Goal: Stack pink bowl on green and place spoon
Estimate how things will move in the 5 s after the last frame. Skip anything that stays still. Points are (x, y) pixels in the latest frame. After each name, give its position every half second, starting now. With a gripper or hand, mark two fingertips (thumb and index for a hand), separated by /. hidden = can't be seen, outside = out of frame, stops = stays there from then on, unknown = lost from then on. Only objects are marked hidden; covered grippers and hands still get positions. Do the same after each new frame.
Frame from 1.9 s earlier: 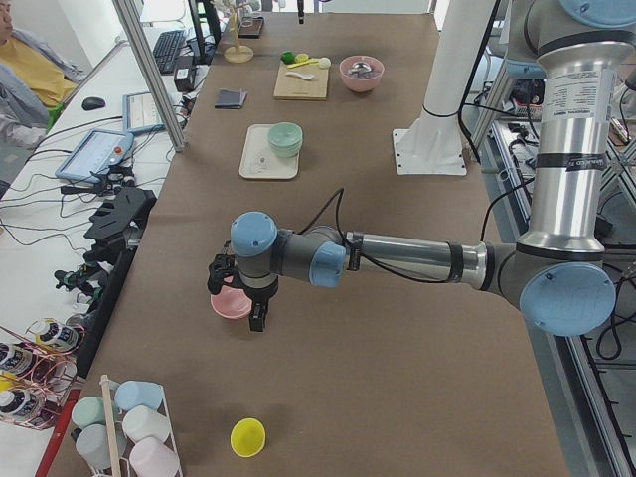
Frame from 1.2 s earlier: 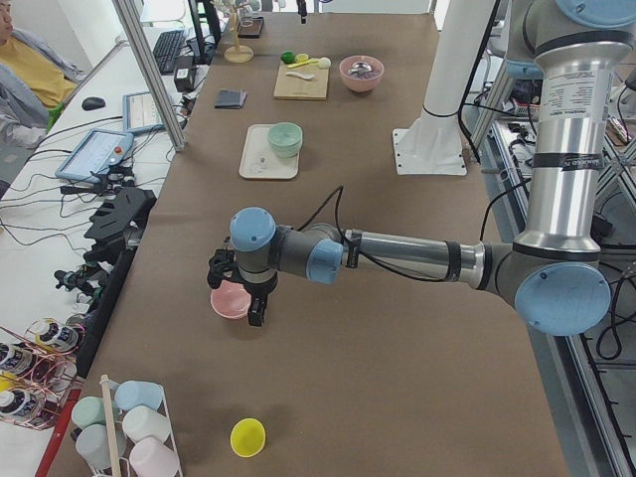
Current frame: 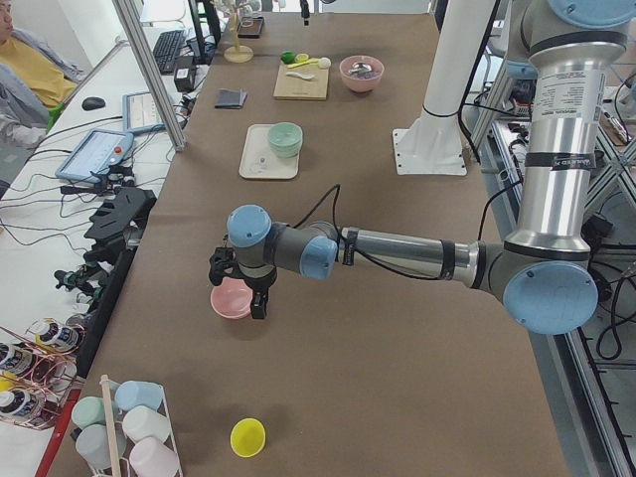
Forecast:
small pink bowl: (234, 299) (234, 299) (234, 299) (234, 274) (235, 227) (236, 180) (247, 157) (261, 140) (274, 123) (277, 122) (283, 130)
left gripper: (257, 319)/(259, 313) (242, 328)/(244, 321) (237, 329)/(239, 322) (237, 302)/(239, 295) (237, 253)/(239, 246) (237, 204)/(239, 198) (248, 178)/(250, 172) (261, 157)/(263, 153) (275, 138)/(277, 134) (279, 137)/(281, 133) (280, 139)/(283, 134)
right gripper: (306, 25)/(306, 22) (306, 28)/(306, 25) (306, 35)/(306, 32) (304, 42)/(304, 39) (302, 46)/(302, 43) (300, 51)/(300, 47) (298, 59)/(298, 55) (296, 67)/(296, 63) (294, 76)/(294, 72) stops
human hand: outside outside (487, 90)/(481, 96) (503, 112)/(497, 118) (534, 151)/(527, 158) (565, 191)/(557, 198) outside outside outside (594, 236)/(599, 246) (609, 251)/(614, 261)

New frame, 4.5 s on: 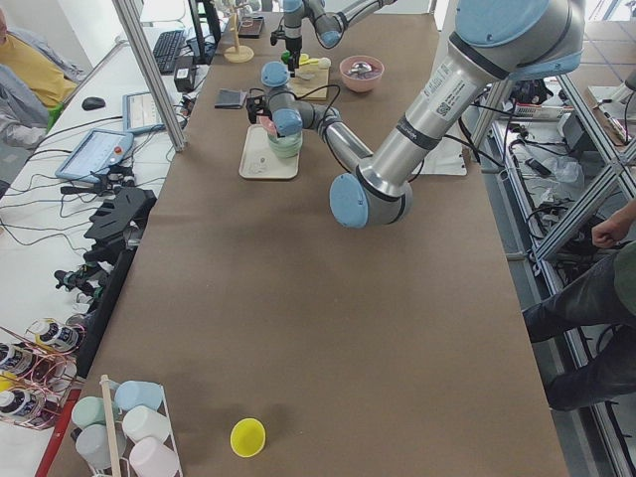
white spoon: (301, 76) (301, 76) (294, 86) (286, 97) (278, 108) (282, 116) (288, 124) (293, 131) stops
left gripper: (279, 137)/(281, 133) (280, 139)/(283, 134) (277, 158)/(279, 153) (273, 178)/(275, 173) (269, 199)/(271, 194) (266, 205)/(268, 199) (263, 209)/(265, 203) (262, 219)/(264, 213) (263, 258)/(267, 256) (265, 298)/(270, 298) (269, 321)/(275, 323)
right gripper: (292, 77)/(293, 73) (296, 77)/(296, 73) (289, 87)/(290, 83) (281, 98)/(282, 94) (273, 109)/(275, 104) (271, 101)/(276, 96) (270, 91)/(278, 85) (271, 79)/(281, 74) (280, 61)/(287, 56) (290, 42)/(292, 38) (295, 31)/(295, 28)
human hand: (594, 236)/(599, 246) (610, 252)/(615, 261) (615, 252)/(620, 261) (620, 252)/(624, 260) stops

